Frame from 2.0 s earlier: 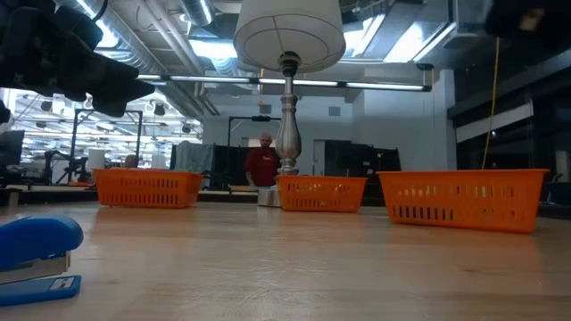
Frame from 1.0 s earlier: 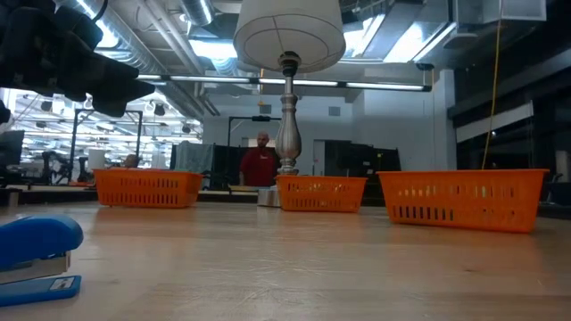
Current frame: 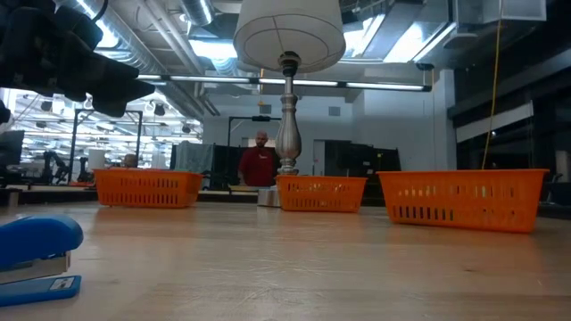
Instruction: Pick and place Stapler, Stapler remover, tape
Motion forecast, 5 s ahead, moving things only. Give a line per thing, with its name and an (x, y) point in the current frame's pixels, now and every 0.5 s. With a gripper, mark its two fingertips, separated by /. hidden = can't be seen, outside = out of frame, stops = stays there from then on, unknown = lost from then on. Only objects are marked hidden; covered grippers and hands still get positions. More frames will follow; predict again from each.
blue staple remover: hidden hidden (437, 169) (414, 92) (411, 146) hidden hidden hidden hidden hidden hidden
robot's left gripper: (153, 89)/(138, 76) (153, 89)/(138, 76) (153, 89)/(138, 76) (153, 90)/(138, 76) (153, 89)/(138, 76) (153, 89)/(138, 76) (153, 89)/(138, 76) (153, 89)/(138, 76) (154, 90)/(139, 77) (155, 76)/(142, 55) (150, 34)/(130, 5)
robot's right gripper: outside outside (434, 159)/(430, 163) (414, 82)/(418, 86) (413, 148)/(420, 149) (408, 165)/(420, 168) (390, 157)/(410, 164) (356, 98)/(374, 116) (343, 87)/(362, 106) (344, 88)/(360, 105) (340, 84)/(356, 102)

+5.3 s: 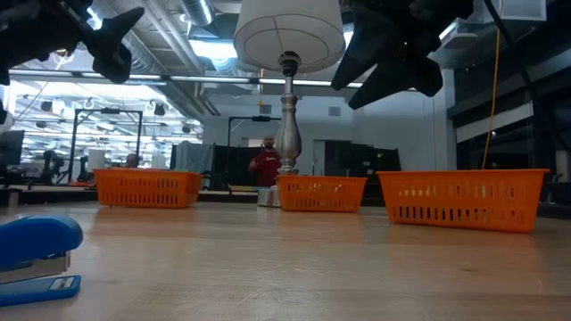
blue stapler: (32, 260) (32, 260) (32, 260) (32, 260) (32, 260) (32, 260) (97, 245) (217, 226) (205, 265) (213, 264) (249, 258)
robot's left gripper: (143, 11)/outside (158, 37)/(135, 3) (171, 29)/outside (122, 23)/outside (122, 202)/(33, 187) (110, 216)/outside (130, 226)/(41, 231) (156, 199)/(89, 203) (195, 159)/(126, 160) (256, 235)/(181, 282) (311, 279)/outside

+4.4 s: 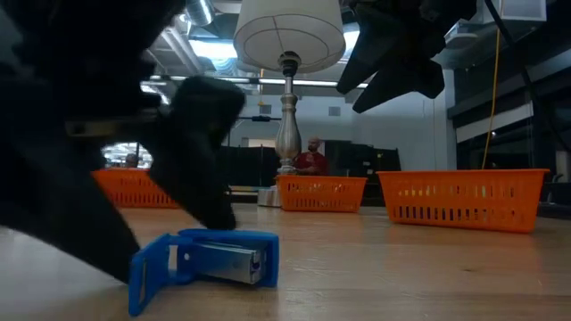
blue stapler: (205, 265) (242, 259) (278, 254) (315, 248) hidden hidden hidden hidden hidden hidden hidden
robot's left gripper: (225, 221)/(142, 258) (311, 273)/outside (316, 292)/outside (347, 253)/(343, 261) (377, 166)/(382, 167) (416, 106)/(421, 106) (428, 138)/(434, 137) (426, 152)/(438, 151) (405, 124)/(414, 118) (291, 47)/(281, 31) (174, 15)/outside
robot's right gripper: (342, 84)/(357, 103) (343, 86)/(358, 104) (343, 85)/(358, 104) (343, 86)/(358, 104) (343, 69)/(354, 91) (375, 5)/(381, 22) outside outside outside outside outside/(471, 26)

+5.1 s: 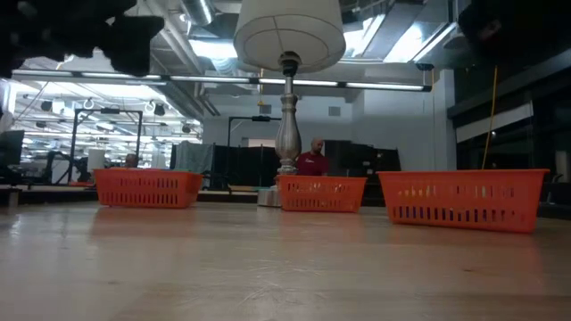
robot's left gripper: (165, 18)/outside (147, 40)/(124, 23) (149, 48)/(127, 33) (152, 60)/(134, 47) (153, 68)/(136, 55) stops
robot's right gripper: outside outside/(481, 11) outside outside outside/(459, 21) (470, 66)/(444, 79) (447, 90)/(433, 97) (457, 90)/(444, 97) (485, 95)/(464, 103) (501, 80)/(473, 92) (507, 42)/(473, 56)

